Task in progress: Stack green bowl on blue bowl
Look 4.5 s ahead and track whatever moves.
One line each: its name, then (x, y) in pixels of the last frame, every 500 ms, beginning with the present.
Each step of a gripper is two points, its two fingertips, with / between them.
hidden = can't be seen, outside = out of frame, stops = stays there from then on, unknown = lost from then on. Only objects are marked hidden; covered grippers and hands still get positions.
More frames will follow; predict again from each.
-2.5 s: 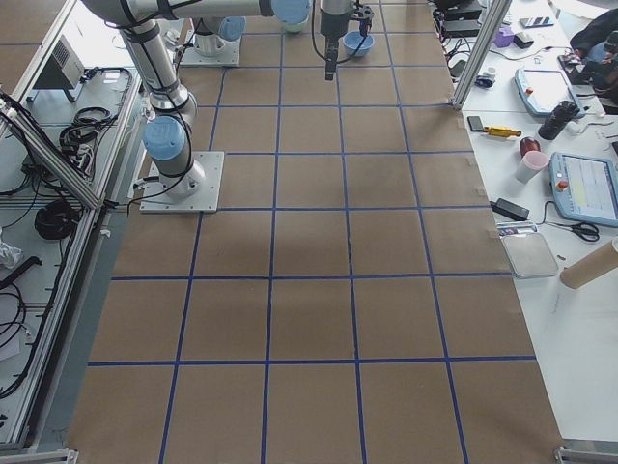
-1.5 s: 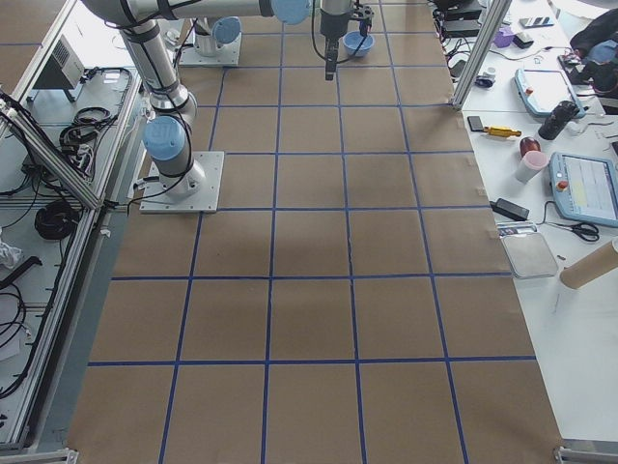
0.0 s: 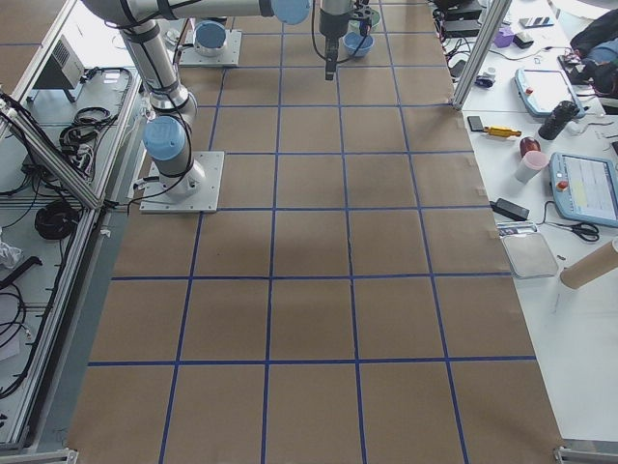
green bowl: (366, 19) (362, 29) (359, 38) stops
right gripper: (365, 14)/(365, 12) (362, 24)/(362, 21) (359, 32)/(359, 29) (359, 28)/(359, 22) outside outside outside outside outside outside

